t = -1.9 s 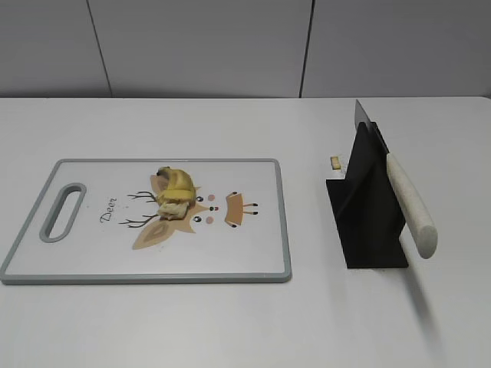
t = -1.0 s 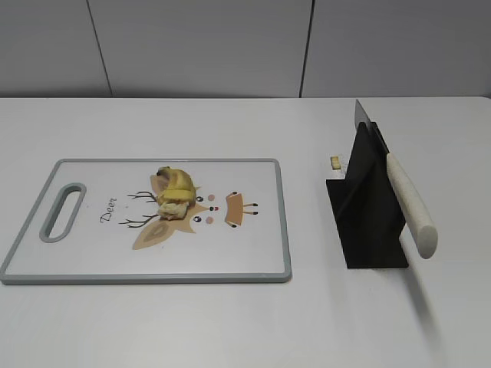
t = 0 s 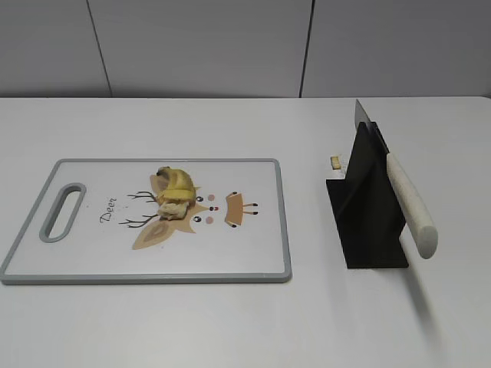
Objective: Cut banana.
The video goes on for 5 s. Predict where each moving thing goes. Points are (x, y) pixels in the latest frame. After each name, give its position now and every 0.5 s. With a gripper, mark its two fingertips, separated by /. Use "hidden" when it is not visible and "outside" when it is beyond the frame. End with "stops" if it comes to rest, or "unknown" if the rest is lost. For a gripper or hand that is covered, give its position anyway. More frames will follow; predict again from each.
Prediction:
white-handled knife: (399, 184) (399, 184) (399, 184) (399, 184) (399, 184) (399, 184) (398, 183) (397, 182) (395, 179) (404, 166) (416, 139)
robot's right gripper: outside outside outside outside (445, 196)/outside (404, 211)/(461, 208) (393, 223)/(436, 220) (401, 231)/(420, 231) (401, 232)/(419, 233) (408, 207)/(426, 209) (426, 178)/(445, 179)

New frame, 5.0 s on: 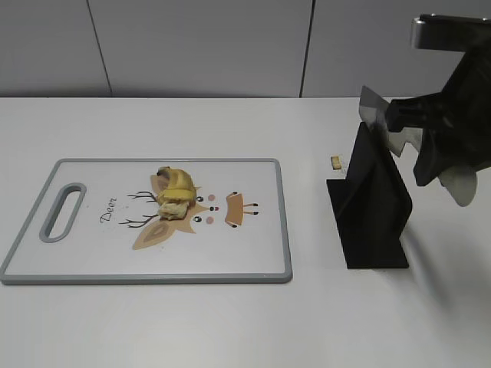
white-handled knife: (416, 143) (421, 90) (391, 43) (323, 45) (253, 72) (228, 90) (217, 104) (206, 118) (204, 124) (205, 129) (203, 139)
robot's left gripper: outside outside outside outside outside (50, 40)/(59, 83) (88, 83)/(92, 122) (104, 105)/(107, 141) (112, 119)/(114, 141) (120, 145)/(120, 147) (126, 150)/(127, 153)
robot's right gripper: (425, 181)/(443, 183) (431, 125)/(450, 127) (419, 72)/(436, 69) (368, 69)/(378, 62) (326, 90)/(328, 79) (296, 110)/(296, 100) (282, 119)/(282, 109) (273, 136)/(273, 127) (272, 134)/(271, 125) (274, 145)/(274, 137) (270, 160)/(271, 152)

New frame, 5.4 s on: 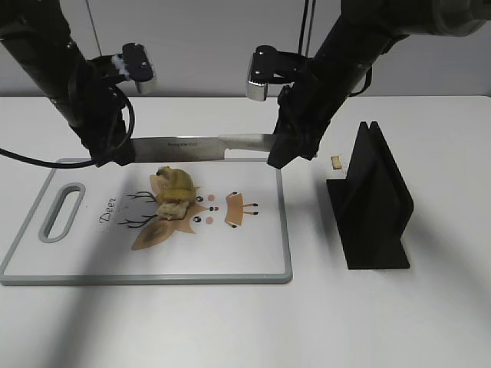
white-handled knife: (207, 147) (215, 163) (216, 158) (215, 160) (215, 162) (215, 165) (215, 171) (215, 176) (213, 176) (212, 174) (210, 172)
partly peeled banana: (176, 192) (176, 192) (176, 192) (176, 192) (176, 192) (176, 192) (176, 193) (176, 194) (175, 196) (173, 199) (171, 201)
robot's left gripper: (135, 155)/(135, 157) (148, 174)/(148, 176) (149, 167)/(149, 170) (148, 169)/(149, 171) (148, 172)/(148, 174) (147, 174)/(147, 177) (147, 182)/(148, 186) (148, 189)/(149, 194) (148, 195)/(148, 200) (147, 194)/(148, 199) (140, 189)/(141, 195)
robot's right gripper: (272, 166)/(273, 157) (279, 182)/(279, 173) (277, 173)/(278, 164) (276, 173)/(277, 165) (275, 181)/(276, 173) (275, 185)/(277, 176) (277, 200)/(279, 191) (274, 210)/(277, 201) (273, 210)/(276, 202) (273, 210)/(275, 201) (273, 204)/(276, 195)

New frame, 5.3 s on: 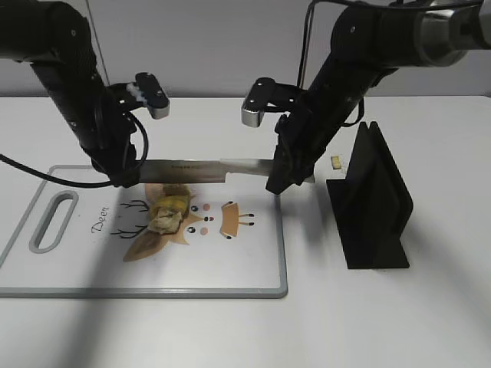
white-handled knife: (209, 170) (208, 139) (213, 118) (228, 108) (245, 85) (262, 61) (291, 48) (336, 52) (379, 59) (406, 85) (432, 110)
robot's left gripper: (135, 176)/(136, 182) (129, 149)/(130, 155) (116, 110)/(117, 117) (103, 78)/(115, 115) (25, 20)/(56, 55) outside outside outside outside stops
robot's right gripper: (273, 190)/(276, 181) (277, 164)/(280, 154) (284, 130)/(286, 120) (295, 126)/(295, 116) (302, 125)/(301, 116) (296, 88)/(302, 82) (317, 61)/(329, 58) (361, 66)/(376, 65) (394, 96)/(410, 95) (433, 135)/(451, 135) (463, 163)/(482, 165)

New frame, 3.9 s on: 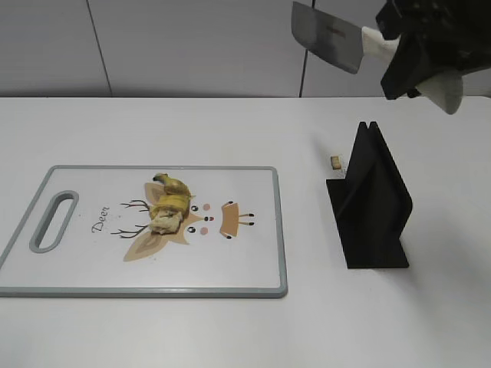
white-handled knife: (374, 55) (401, 81) (428, 106) (439, 119) (429, 123) (417, 136) (411, 152) (406, 169) (404, 191) stops
robot's right gripper: (389, 92)/(405, 92) (429, 129)/(447, 130) (460, 160)/(479, 162) (468, 160)/(487, 162) (439, 171)/(458, 173) (420, 175)/(438, 176) (414, 189)/(430, 191) (412, 204)/(429, 206) (391, 210)/(444, 215) (397, 191)/(455, 192) (442, 144)/outside

